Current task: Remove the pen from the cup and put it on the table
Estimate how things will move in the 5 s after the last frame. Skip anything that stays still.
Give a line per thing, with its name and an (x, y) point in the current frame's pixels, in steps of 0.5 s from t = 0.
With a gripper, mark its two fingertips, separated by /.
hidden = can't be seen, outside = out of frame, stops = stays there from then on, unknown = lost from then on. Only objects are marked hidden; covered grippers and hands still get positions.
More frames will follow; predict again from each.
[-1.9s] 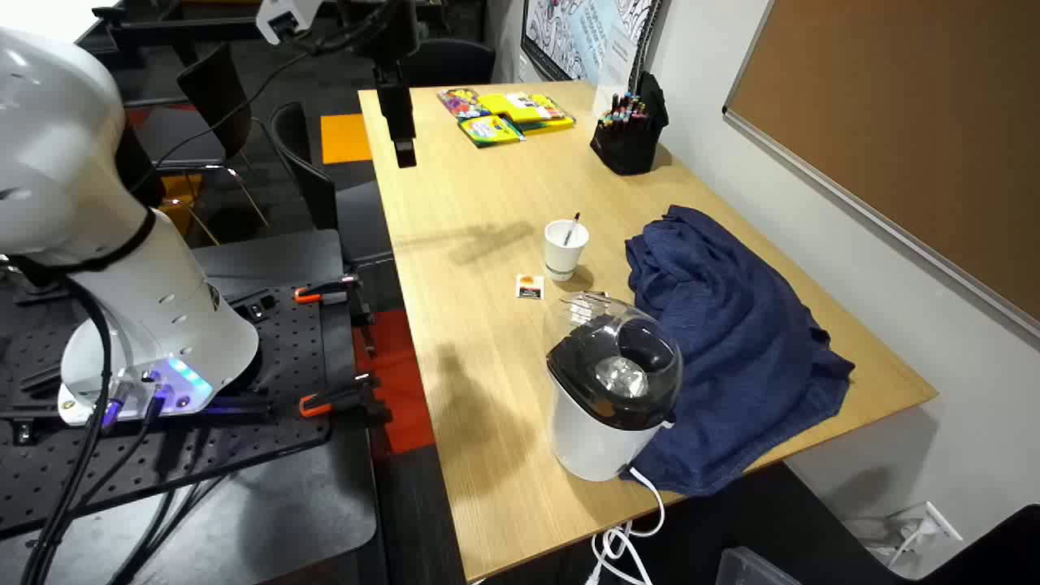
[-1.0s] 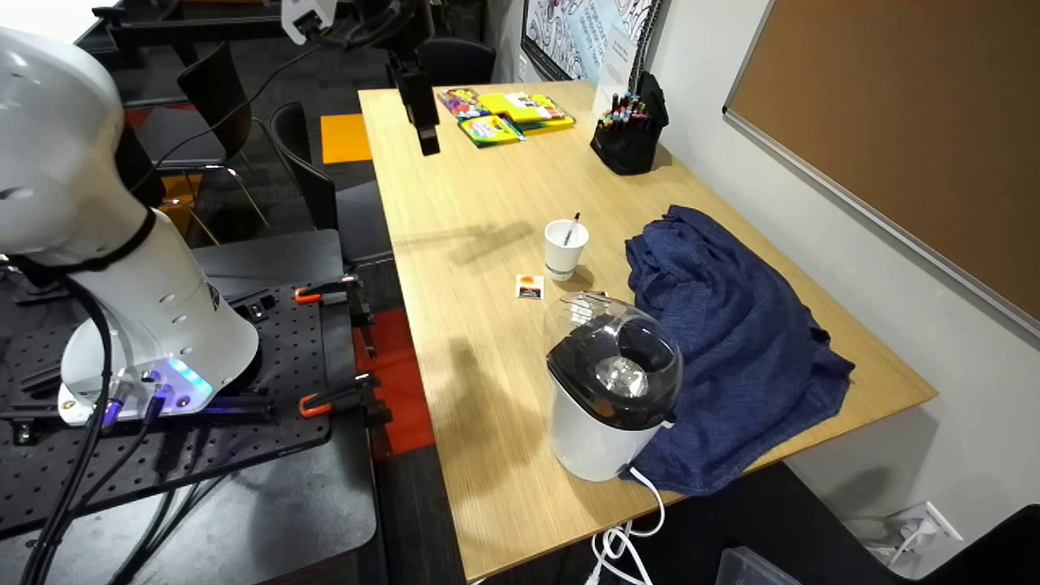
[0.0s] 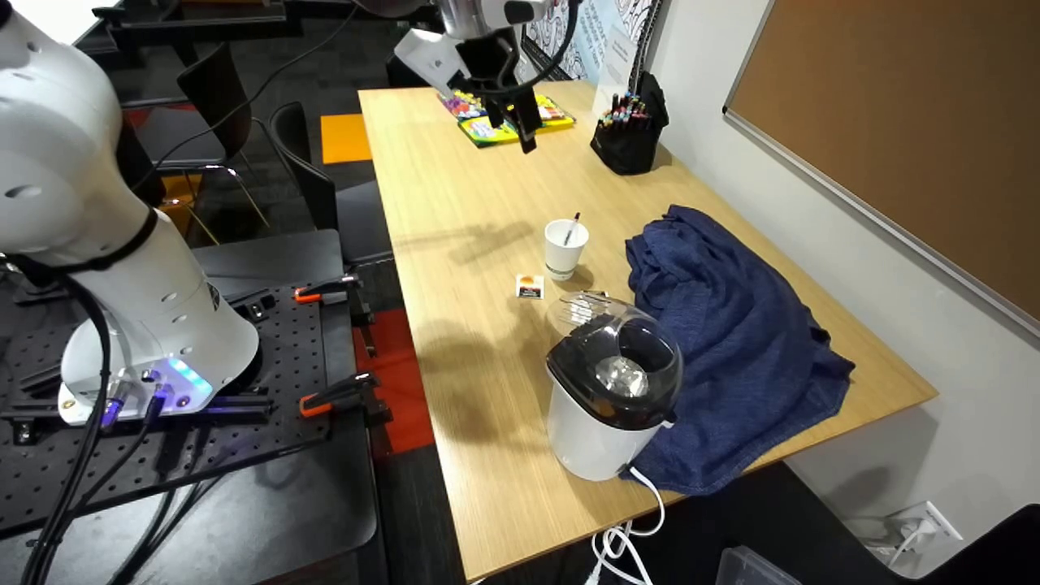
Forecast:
gripper: (532, 148)/(501, 126) (561, 165)/(529, 147) (576, 189)/(546, 170) (568, 216)/(541, 194) (570, 216)/(542, 194) (569, 219)/(546, 201) (570, 224)/(552, 211) (572, 227)/(557, 216) (574, 234)/(561, 224) (579, 239)/(567, 229) (581, 242)/(568, 232)

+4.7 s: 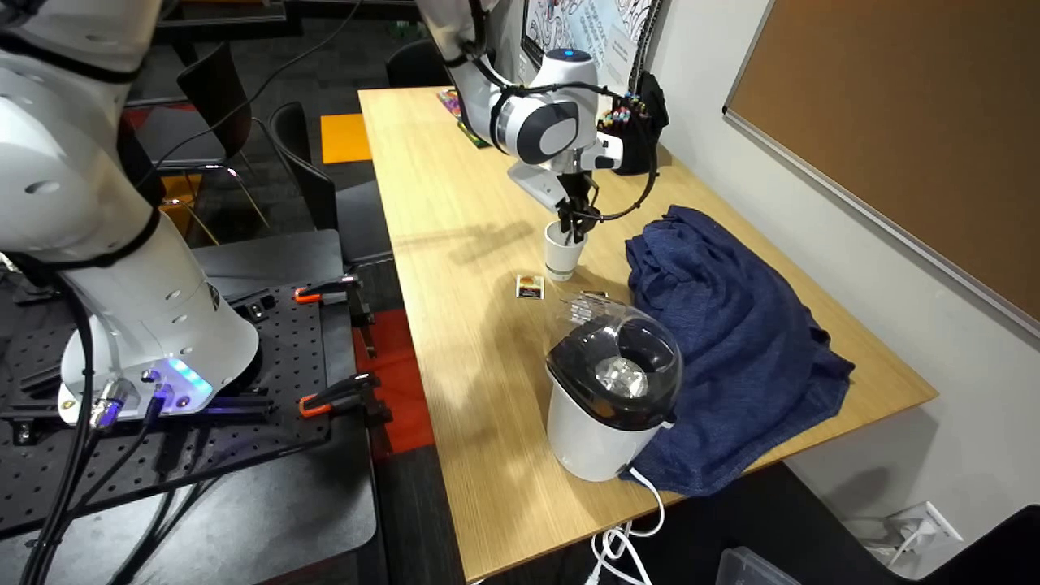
purple pen: (567, 240) (567, 241) (567, 241) (567, 234) (567, 226) (567, 216) (542, 227) (504, 239) (489, 241) (490, 275) (488, 287)
gripper: (580, 240)/(568, 231) (581, 244)/(568, 234) (576, 244)/(573, 241) (575, 234)/(572, 232) (578, 211)/(575, 209) (583, 194)/(579, 192) (556, 219)/(553, 216) (512, 232)/(511, 228) (497, 246)/(497, 241) (498, 283)/(499, 279) (494, 293)/(495, 289)

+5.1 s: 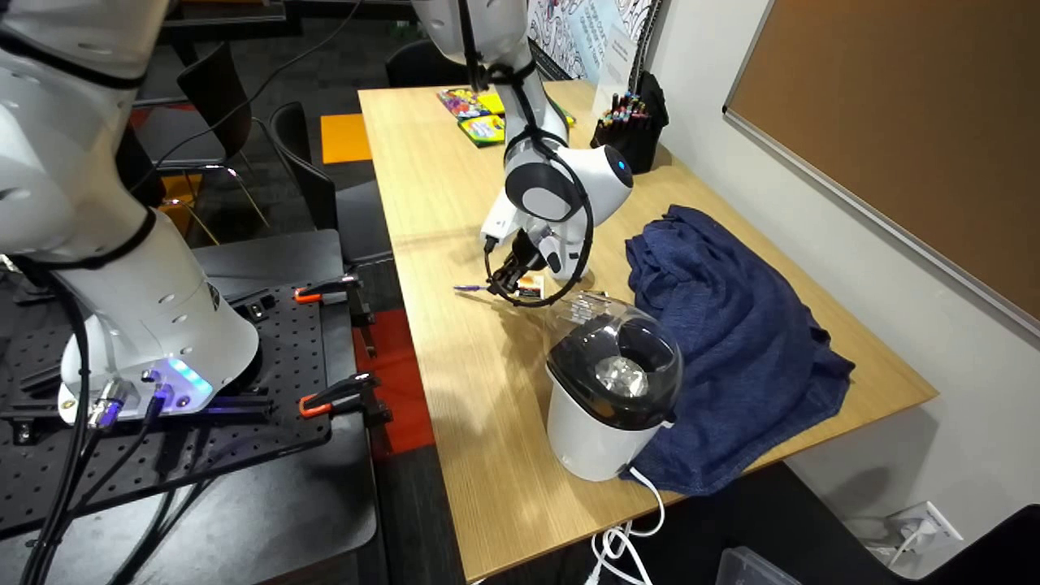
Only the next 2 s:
gripper: (493, 293)/(495, 288) (495, 295)/(505, 273) (504, 267)/(517, 238) (505, 239)/(522, 209) (503, 216)/(521, 184)

